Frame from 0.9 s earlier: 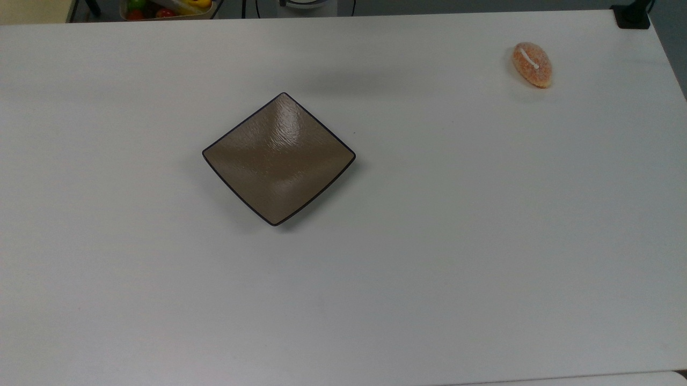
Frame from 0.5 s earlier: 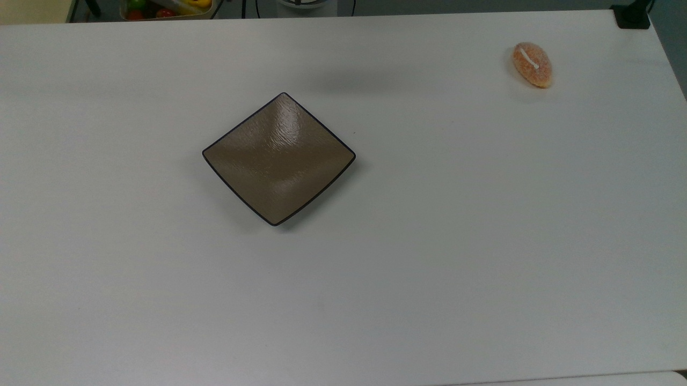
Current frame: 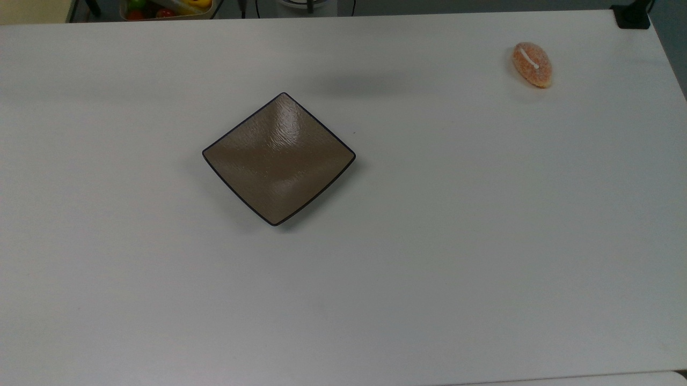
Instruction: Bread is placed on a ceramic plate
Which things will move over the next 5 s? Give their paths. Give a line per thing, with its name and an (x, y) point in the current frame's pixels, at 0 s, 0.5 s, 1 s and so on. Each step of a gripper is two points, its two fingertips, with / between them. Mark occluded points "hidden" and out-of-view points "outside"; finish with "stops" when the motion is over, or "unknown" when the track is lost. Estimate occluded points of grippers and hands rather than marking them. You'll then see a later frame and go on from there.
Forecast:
oval bread roll: (532, 65) (532, 65) (532, 65) (532, 65) (532, 65) (532, 65) (535, 63) (540, 62) (523, 70) (459, 105) (368, 132)
gripper: (247, 9)/(308, 10) (363, 10)/(420, 2) (461, 33)/(508, 17) (518, 31)/(558, 10) (536, 45)/(569, 23) (528, 65)/(558, 44) (532, 73)/(551, 60) (536, 72)/(547, 64) (527, 69)/(540, 63) (455, 104)/(473, 101) (362, 130)/(382, 128)

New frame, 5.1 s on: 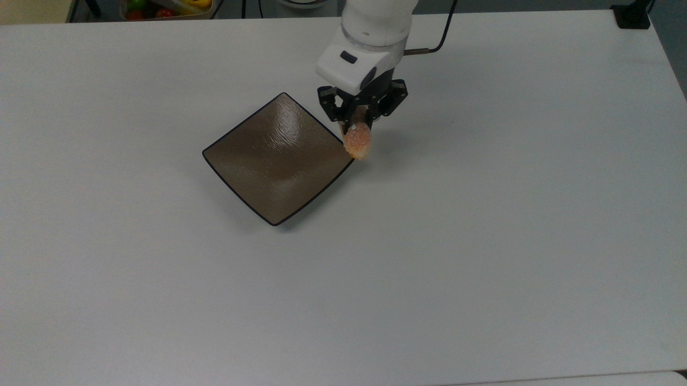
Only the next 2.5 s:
oval bread roll: (355, 135) (319, 145) (289, 158) (270, 163) (264, 161) (264, 160)
gripper: (351, 132)/(371, 130) (306, 142)/(326, 141) (289, 154)/(319, 152) (280, 153)/(329, 151) (273, 105)/(327, 109) (230, 51)/(287, 57)

